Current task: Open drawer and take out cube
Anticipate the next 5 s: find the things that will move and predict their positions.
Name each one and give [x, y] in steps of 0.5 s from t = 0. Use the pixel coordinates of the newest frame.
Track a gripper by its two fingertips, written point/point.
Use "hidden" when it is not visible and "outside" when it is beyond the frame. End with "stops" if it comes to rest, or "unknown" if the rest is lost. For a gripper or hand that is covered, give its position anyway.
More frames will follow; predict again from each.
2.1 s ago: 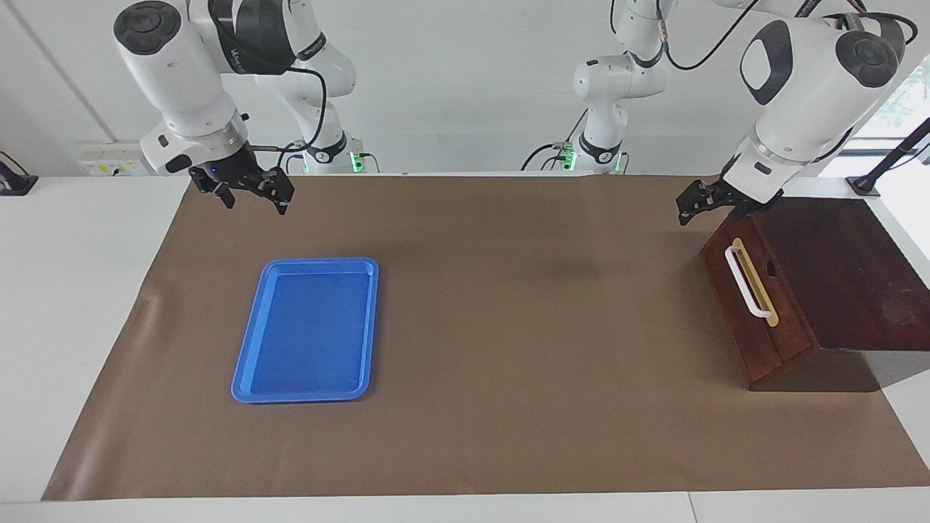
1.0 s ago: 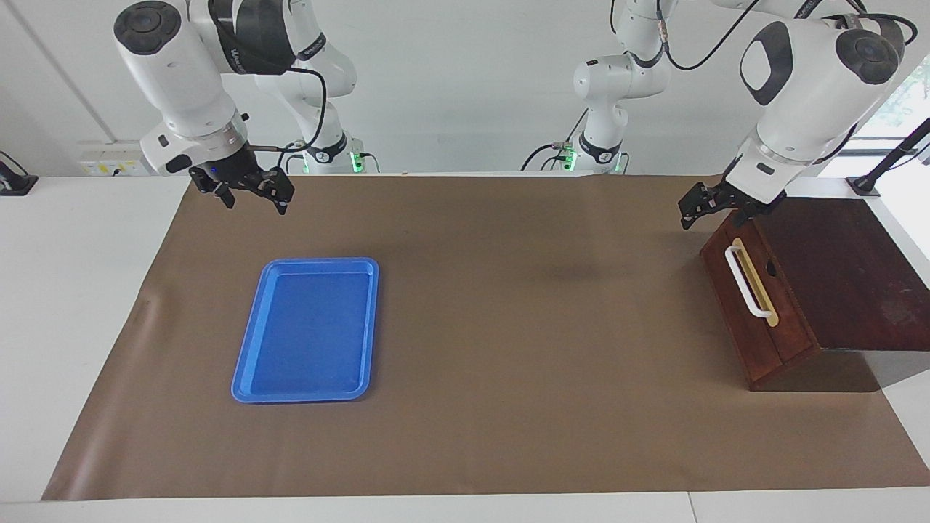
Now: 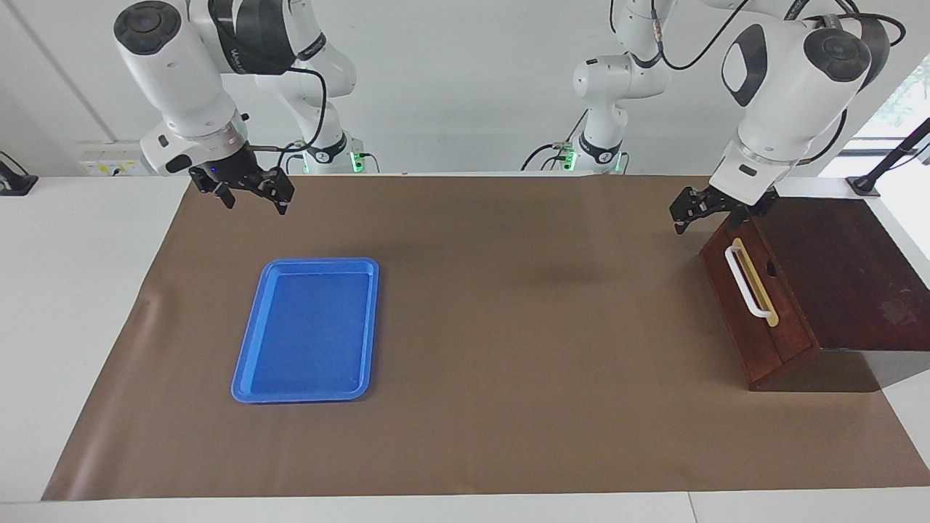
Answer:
yellow cube: hidden hidden hidden hidden hidden hidden hidden [766, 273] [736, 274] [726, 276] [725, 276]
wooden drawer with white handle: [802, 292] [802, 292] [802, 292] [802, 292] [802, 292] [802, 292] [796, 292] [776, 292] [746, 293] [735, 293] [734, 293]
robot's left gripper: [682, 230]/[730, 227] [699, 221]/[747, 213] [702, 253]/[754, 243] [716, 280]/[768, 270] [710, 291]/[760, 283] [707, 301]/[755, 294] [705, 308]/[752, 300] [676, 314]/[722, 303] [639, 313]/[684, 302] [634, 313]/[678, 302] [646, 295]/[692, 279]

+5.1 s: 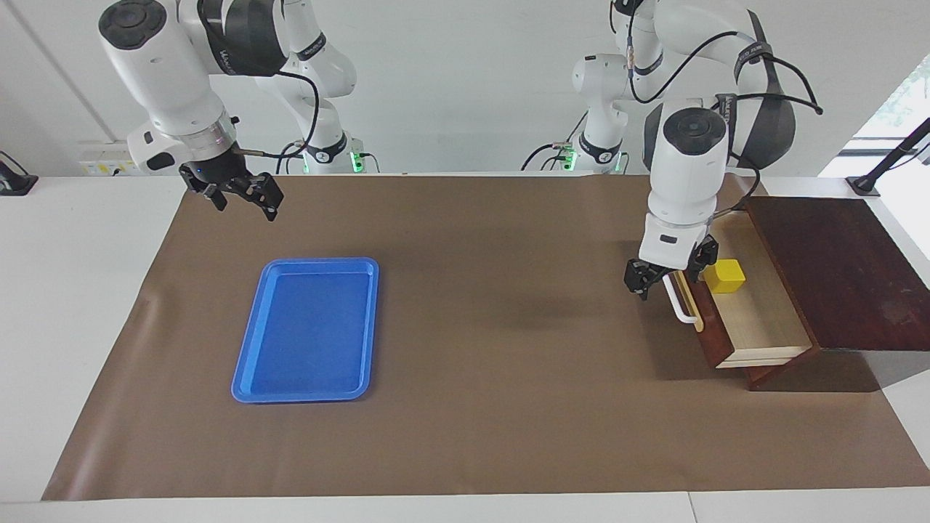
yellow cube: [725, 276] [725, 276] [725, 276] [725, 276] [725, 276] [725, 276] [725, 276] [738, 272] [738, 260] [702, 251] [643, 247]
robot's left gripper: [655, 290]/[698, 271] [744, 269]/[759, 235] [758, 270]/[747, 232] [765, 282]/[746, 247] [759, 291]/[740, 256] [751, 294]/[732, 260] [744, 292]/[731, 266] [751, 290]/[740, 270] [756, 270]/[746, 248] [702, 263]/[690, 240] [630, 258]/[619, 236]
robot's right gripper: [226, 212]/[269, 226] [288, 235]/[301, 266] [379, 256]/[383, 294] [448, 257]/[458, 297] [483, 266]/[496, 305] [483, 272]/[494, 312] [478, 276]/[487, 314] [484, 282]/[488, 323] [485, 285]/[489, 327] stops

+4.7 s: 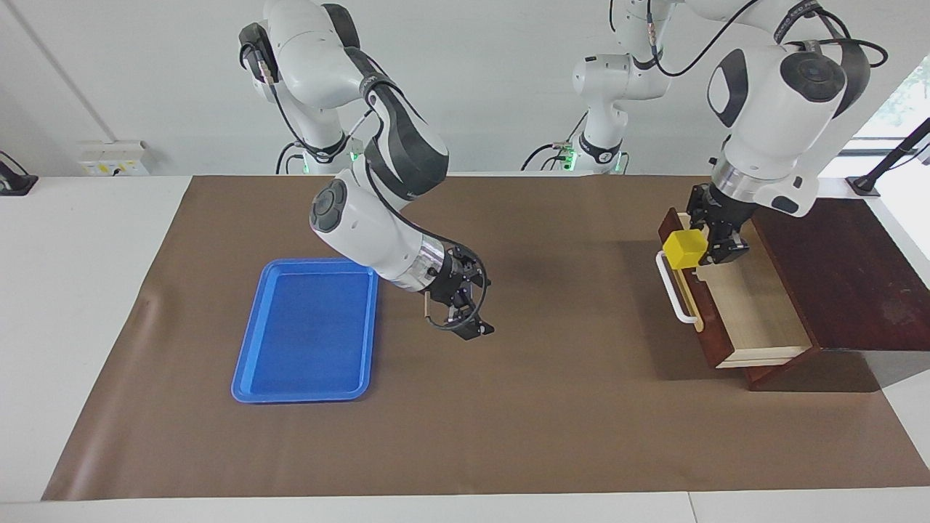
yellow cube: [686, 248] [621, 247] [575, 248] [561, 253] stops
robot's left gripper: [677, 262]/[665, 240] [611, 258]/[601, 237] [592, 261]/[582, 240] [577, 266]/[567, 246] stops
robot's right gripper: [490, 287]/[494, 329] [487, 286]/[492, 328] [481, 278]/[489, 318] [484, 274]/[493, 313] [488, 270]/[498, 308] [524, 251]/[536, 287] [539, 239]/[552, 274] [546, 235]/[559, 270] [550, 239]/[560, 266] [555, 245]/[562, 266] [556, 246]/[563, 267]

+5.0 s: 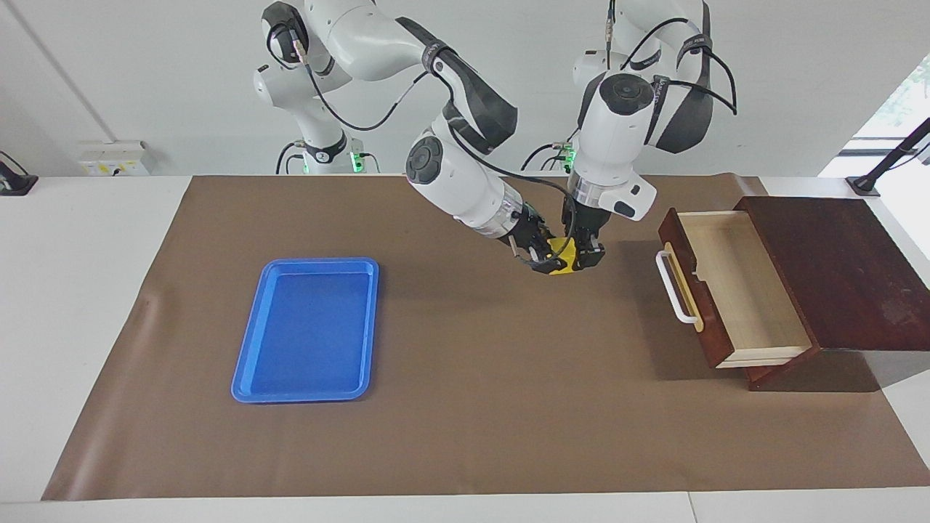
yellow cube: [561, 256] [561, 257] [560, 261] [528, 278] [404, 333] [335, 326] [311, 317] [319, 314] stops
wooden drawer with white handle: [734, 293] [734, 293] [734, 293] [734, 293] [740, 293] [764, 293] [782, 292] [801, 292] stops
robot's left gripper: [578, 269]/[569, 249] [578, 269]/[569, 249] [599, 276]/[580, 242] [652, 283]/[633, 248] [696, 291]/[677, 255] [732, 290]/[712, 255] [760, 287]/[738, 252] [773, 283]/[752, 249] [769, 267]/[761, 232] [727, 258]/[744, 230] [716, 241]/[753, 228]
robot's right gripper: [556, 246]/[563, 267] [555, 246]/[562, 267] [554, 252]/[561, 273] [520, 280]/[523, 302] [395, 326]/[390, 352] [334, 315]/[330, 339] [313, 304]/[309, 325] [320, 305]/[315, 326] [326, 297]/[320, 329] [302, 265]/[313, 295] [251, 226]/[285, 245]

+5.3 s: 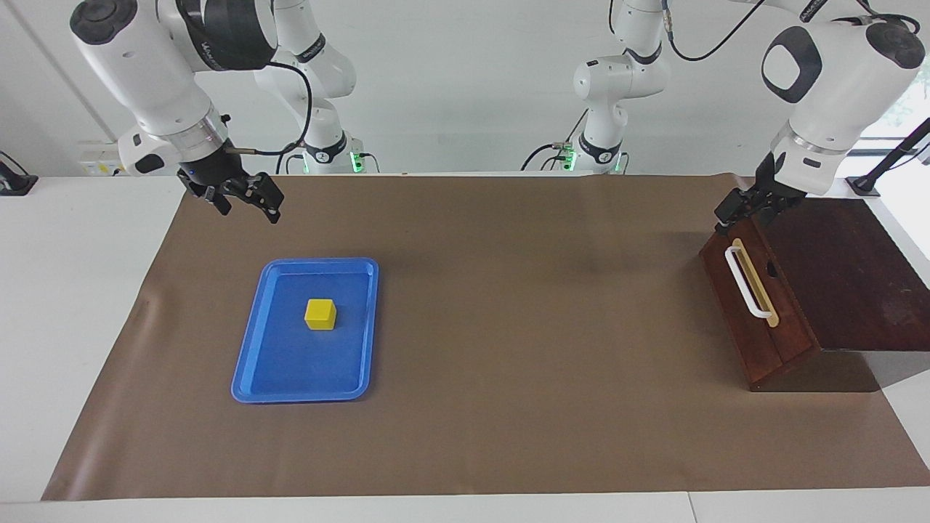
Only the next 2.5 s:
robot's left gripper: [723, 232]/[763, 222] [712, 208]/[756, 204] [709, 203]/[754, 200] [704, 201]/[749, 199] stops
robot's right gripper: [229, 212]/[274, 220] [215, 210]/[267, 206] [210, 210]/[263, 206] [212, 208]/[264, 205] stops

